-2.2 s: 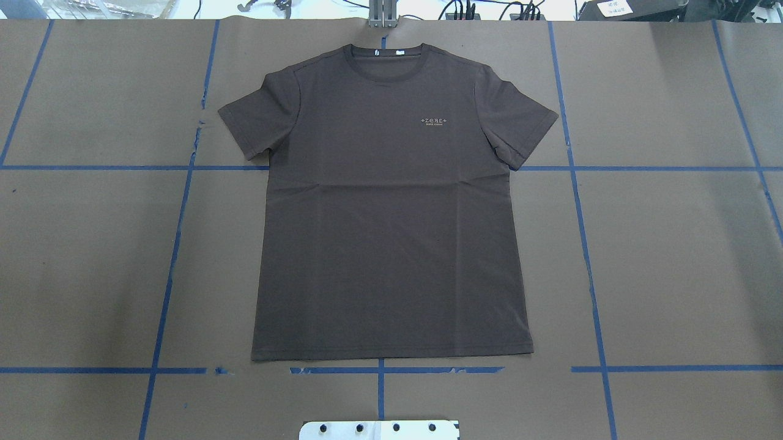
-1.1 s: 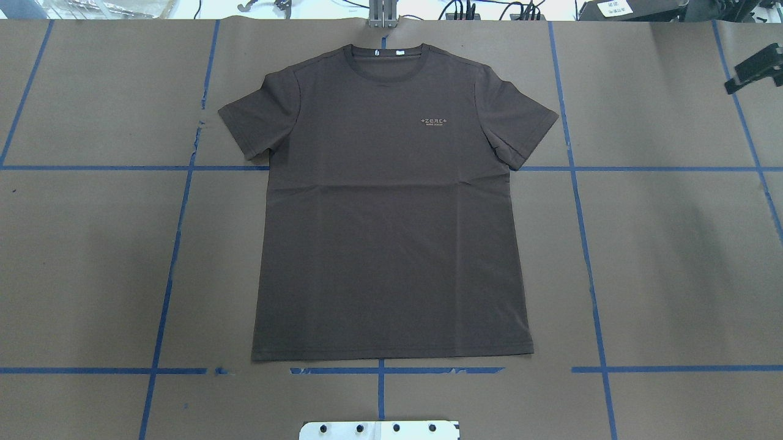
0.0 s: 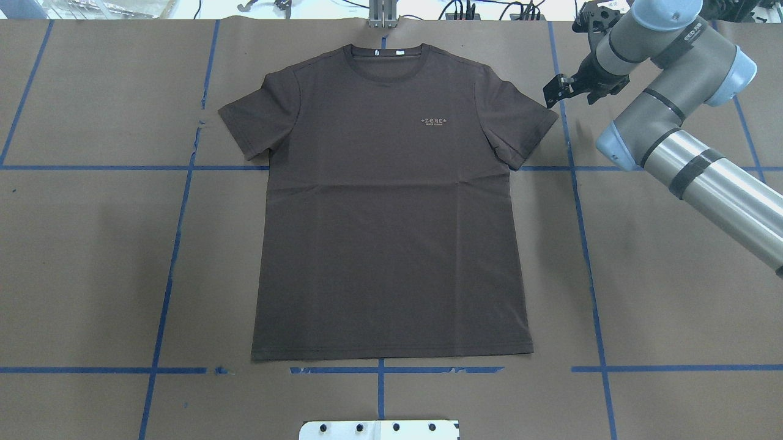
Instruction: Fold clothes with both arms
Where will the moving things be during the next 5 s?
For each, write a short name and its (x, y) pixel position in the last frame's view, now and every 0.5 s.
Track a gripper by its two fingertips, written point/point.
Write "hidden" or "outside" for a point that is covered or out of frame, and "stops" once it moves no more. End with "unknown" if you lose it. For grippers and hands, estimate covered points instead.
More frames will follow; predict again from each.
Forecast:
robot's left gripper: outside outside outside outside outside outside outside outside (76, 67)/(121, 76) (178, 101)/(220, 98) (201, 110)/(241, 107)
robot's right gripper: (549, 105)/(587, 101) (538, 116)/(575, 111) (532, 120)/(564, 117) (540, 120)/(547, 119) (527, 106)/(528, 106) (466, 103)/(468, 103) (442, 118)/(445, 118) (423, 118)/(457, 114) (444, 110)/(486, 111) (486, 118)/(531, 121) (492, 121)/(537, 125)

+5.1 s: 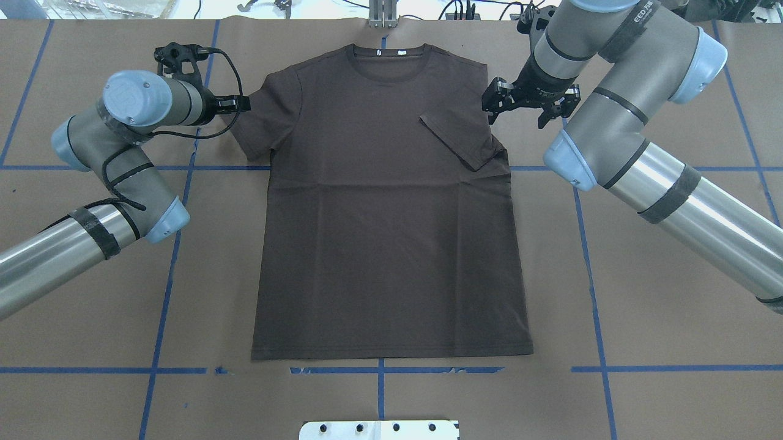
robot's left gripper: (202, 110)/(242, 107) (201, 111)/(240, 108) (208, 112)/(244, 110) (212, 112)/(240, 111) (230, 109)/(231, 109) (253, 93)/(254, 93) (320, 98)/(321, 98) (334, 102)/(335, 102) (340, 99)/(344, 98) (332, 101)/(363, 93) (293, 128)/(338, 118)
robot's right gripper: (492, 121)/(537, 125) (492, 123)/(537, 126) (492, 123)/(537, 126) (492, 123)/(537, 126) (492, 122)/(537, 126) (492, 122)/(537, 126) (491, 123)/(536, 128) (486, 127)/(531, 133) (486, 128)/(530, 134) (488, 131)/(532, 138) (496, 197)/(541, 205)

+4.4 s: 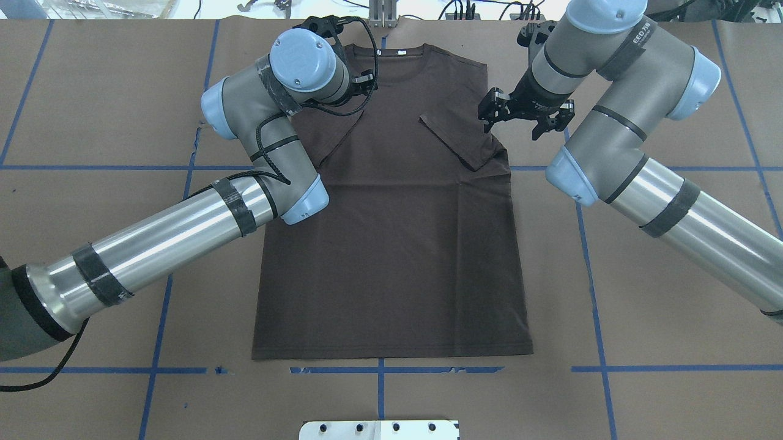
robot's left gripper: (333, 101)/(360, 93) (301, 125)/(345, 115) (265, 135)/(315, 127) (261, 136)/(312, 127) (260, 136)/(310, 128) (256, 139)/(306, 130) (254, 139)/(304, 131) (250, 142)/(300, 134) (241, 218)/(290, 207) (240, 344)/(288, 322) (239, 367)/(284, 343)
robot's right gripper: (487, 130)/(531, 136) (494, 180)/(539, 188) (495, 284)/(542, 293) (501, 335)/(548, 344) (506, 347)/(551, 356) (513, 352)/(538, 356) (518, 354)/(526, 355) (520, 352)/(521, 352) (514, 344)/(514, 344) (514, 334)/(515, 335) (514, 329)/(515, 330)

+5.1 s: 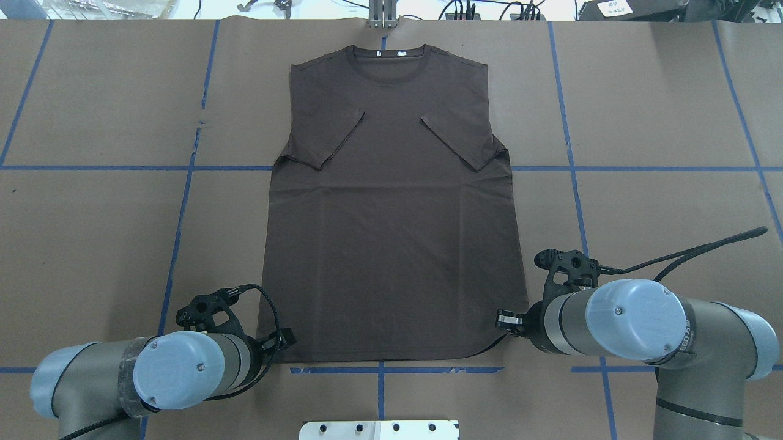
dark brown t-shirt: (391, 211) (391, 211) (391, 211) (391, 211) (390, 217) (382, 258) (378, 272) (376, 250) (375, 219) (373, 188) (373, 181)
robot's left gripper: (238, 368)/(283, 344) (240, 366)/(279, 346) (244, 365)/(277, 347) (259, 357)/(264, 355) (263, 355)/(264, 354) (242, 392)/(243, 391) (225, 437)/(226, 437) (231, 334)/(232, 333) (214, 192)/(215, 192) (232, 127)/(233, 126) (238, 123)/(239, 123)
robot's right gripper: (514, 329)/(515, 329) (515, 325)/(515, 326) (515, 324)/(515, 324) (515, 324)/(515, 324) (515, 327)/(515, 327) (530, 373)/(530, 373) (532, 404)/(533, 405) (522, 295)/(523, 295) (515, 179)/(516, 180) (492, 110)/(492, 110) (482, 89)/(482, 89)

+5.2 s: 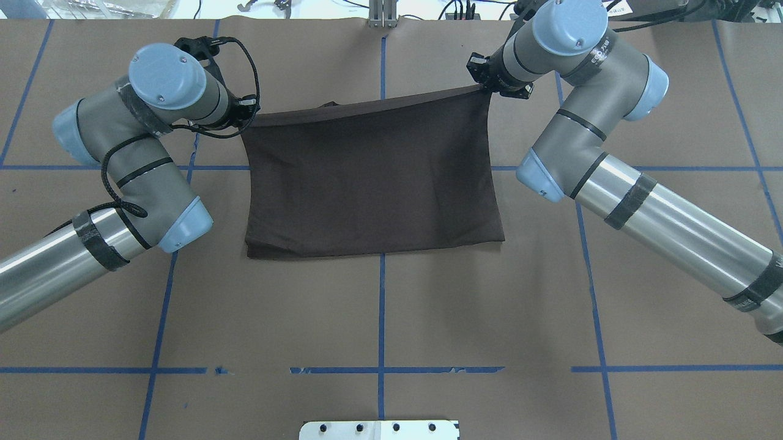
dark brown t-shirt: (373, 178) (373, 179) (373, 182) (373, 182) (373, 182) (373, 182) (373, 182) (397, 206) (434, 242) (462, 278) (480, 309)
robot's left gripper: (236, 122)/(237, 121) (243, 116)/(243, 115) (237, 117)/(253, 111) (228, 116)/(272, 102) (232, 114)/(277, 98) (231, 116)/(276, 99) (228, 117)/(274, 101) (228, 117)/(273, 101) (229, 116)/(274, 100) (229, 118)/(274, 101) (252, 177)/(296, 158)
robot's right gripper: (483, 89)/(484, 89) (479, 85)/(479, 86) (473, 83)/(483, 88) (473, 125)/(509, 141) (490, 209)/(530, 223) (482, 229)/(521, 241) (484, 226)/(510, 233) (495, 230)/(495, 231) (529, 292)/(530, 292) (581, 432)/(583, 432) (549, 426)/(581, 425)

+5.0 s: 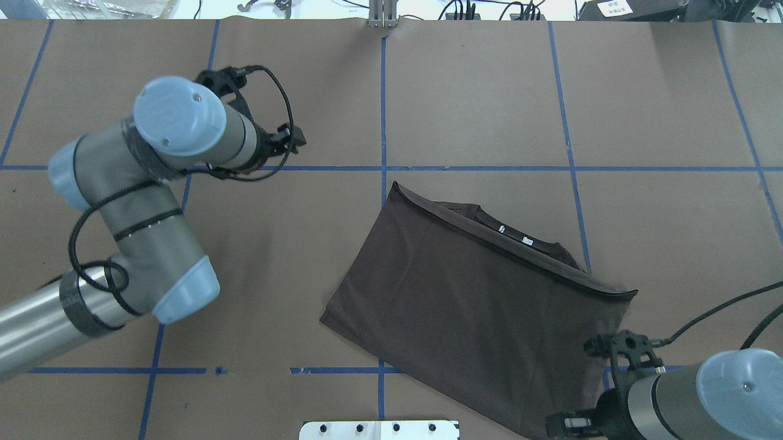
robot's left gripper: (249, 169)/(293, 150) (302, 295)/(341, 269) (318, 331)/(351, 306) (326, 327)/(343, 315) (332, 314)/(332, 314) (306, 259)/(306, 259) (296, 254)/(314, 242) (310, 308)/(350, 281) (317, 317)/(355, 289) (328, 310)/(344, 298) (334, 303)/(334, 302)
robot's right gripper: (553, 432)/(581, 431) (522, 323)/(569, 331) (518, 294)/(564, 303) (516, 291)/(562, 301) (516, 290)/(562, 301) (516, 290)/(562, 301) (517, 290)/(563, 300) stops

